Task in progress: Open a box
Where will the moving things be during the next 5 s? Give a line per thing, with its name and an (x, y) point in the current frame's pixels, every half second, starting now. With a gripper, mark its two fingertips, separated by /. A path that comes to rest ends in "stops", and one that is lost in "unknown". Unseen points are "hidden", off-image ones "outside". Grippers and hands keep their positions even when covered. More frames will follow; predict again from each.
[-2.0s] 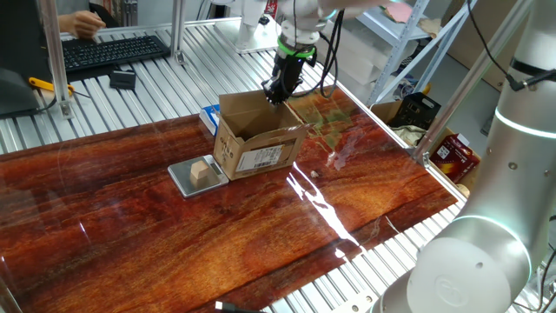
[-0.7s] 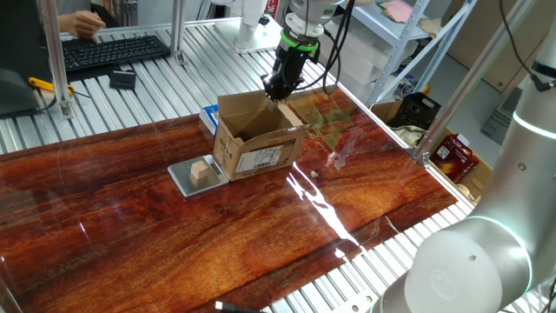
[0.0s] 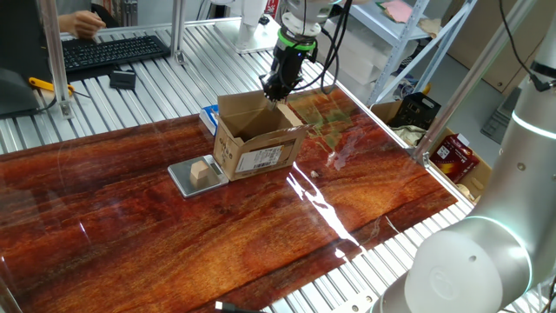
gripper: (270, 109)/(270, 109) (270, 109)/(270, 109) (271, 110)/(271, 110) (271, 110)/(271, 110) (271, 110)/(271, 110) (270, 111)/(270, 111) (270, 114)/(270, 114) (271, 117)/(271, 117) (270, 117)/(270, 117) (268, 120)/(268, 120) (266, 124)/(266, 124)

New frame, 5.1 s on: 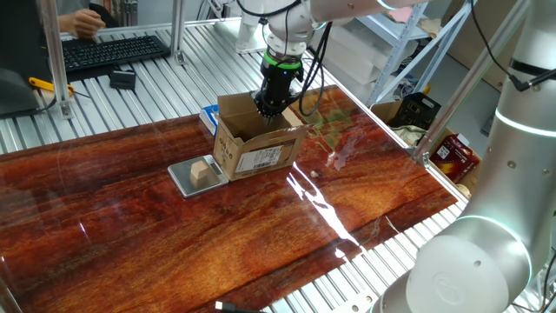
gripper: (266, 124)/(266, 124) (264, 127)/(264, 127) (264, 128)/(264, 128) (264, 128)/(264, 128) (266, 127)/(266, 127) (267, 124)/(267, 124) (269, 121)/(269, 121) (272, 117)/(272, 117) (273, 114)/(273, 114) (274, 113)/(274, 113) (274, 107)/(274, 107)

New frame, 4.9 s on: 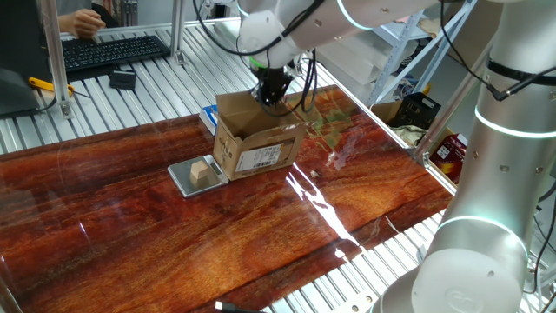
gripper: (274, 107)/(274, 107) (274, 103)/(274, 103) (276, 99)/(276, 99) (277, 98)/(277, 98) (275, 97)/(275, 97) (270, 98)/(270, 98) (269, 110)/(269, 110) (268, 118)/(268, 118) (268, 121)/(268, 121) (269, 120)/(269, 120) (272, 117)/(272, 117)

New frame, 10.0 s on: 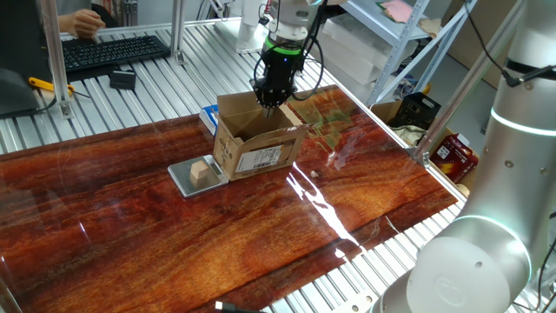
gripper: (265, 117)/(265, 117) (265, 117)/(265, 117) (265, 117)/(265, 117) (264, 120)/(264, 120) (261, 123)/(261, 123) (260, 125)/(260, 125) (260, 125)/(260, 125) (260, 125)/(260, 125) (259, 124)/(259, 124) (262, 126)/(262, 126) (264, 128)/(264, 128)

